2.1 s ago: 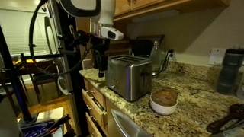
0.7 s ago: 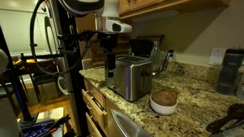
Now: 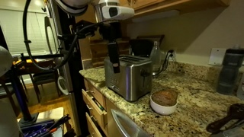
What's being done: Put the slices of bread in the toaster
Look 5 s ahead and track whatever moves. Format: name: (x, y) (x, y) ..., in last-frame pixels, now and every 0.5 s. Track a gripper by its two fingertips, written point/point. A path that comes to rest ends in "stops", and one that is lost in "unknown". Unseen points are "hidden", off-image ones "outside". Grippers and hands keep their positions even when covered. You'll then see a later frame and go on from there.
robot gripper: (117, 73)/(117, 65) (119, 67)/(126, 59) (127, 70)/(136, 61) (135, 77)/(145, 67) (145, 80)/(154, 69) (155, 83)/(162, 72) (164, 86)/(169, 75) (168, 90)/(174, 79) (169, 91)/(174, 80) (168, 91)/(174, 80) (166, 92)/(173, 82)

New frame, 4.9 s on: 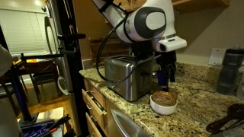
brown bread slice: (167, 97) (167, 97) (167, 97) (168, 97) (168, 97) (169, 93) (170, 87) (166, 78) (157, 67) (145, 57) (134, 47)
robot gripper: (166, 92)/(173, 82) (167, 92)/(172, 86) (169, 92)/(171, 89) (169, 91)/(171, 89) (169, 91)/(171, 89) (170, 88)/(172, 86) (171, 81)/(172, 79) (167, 71)/(168, 69) (156, 59)/(158, 58) (142, 50)/(144, 49) (130, 41)/(132, 39)

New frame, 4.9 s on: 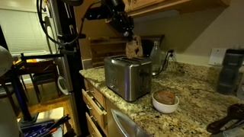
brown bread slice: (134, 48) (133, 45) (130, 49) (127, 52) (128, 54) (130, 59) (131, 65) (131, 67) stops
robot gripper: (130, 41)/(133, 40) (128, 39)/(131, 38) (126, 43)/(128, 41) (123, 46)/(126, 45) (124, 48)/(127, 46) (126, 52)/(128, 50) (124, 55)/(132, 50) (121, 55)/(133, 48) (117, 53)/(131, 45) (114, 52)/(129, 43) (113, 50)/(129, 42)

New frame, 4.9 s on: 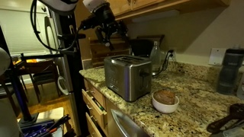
robot gripper: (112, 50)/(128, 41) (116, 50)/(131, 42) (121, 46)/(138, 39) (130, 44)/(149, 38) (143, 57)/(162, 48) (154, 76)/(172, 65) (155, 84)/(172, 72) (154, 86)/(171, 74) (155, 90)/(172, 78) (156, 94)/(172, 82) (155, 97)/(171, 84)

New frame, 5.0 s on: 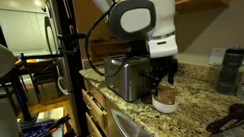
brown bread slice: (164, 99) (164, 99) (164, 99) (165, 98) (169, 91) (170, 73) (161, 55) (150, 45) (140, 41) (130, 37) (124, 40)
robot gripper: (155, 97)/(171, 84) (156, 99)/(168, 88) (159, 99)/(165, 92) (161, 96)/(164, 92) (164, 88)/(166, 86) (165, 70)/(166, 67) (154, 51)/(157, 48) (143, 41)/(146, 39) (134, 37)/(136, 35) (124, 32)/(126, 31) (119, 35)/(121, 34)

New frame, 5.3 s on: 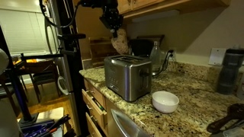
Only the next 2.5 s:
brown bread slice: (120, 42) (121, 47) (121, 53) (122, 60) (124, 68) (124, 68)
robot gripper: (115, 38)/(117, 36) (117, 43)/(119, 41) (118, 48)/(120, 46) (118, 52)/(122, 49) (116, 52)/(123, 48) (114, 51)/(124, 46)

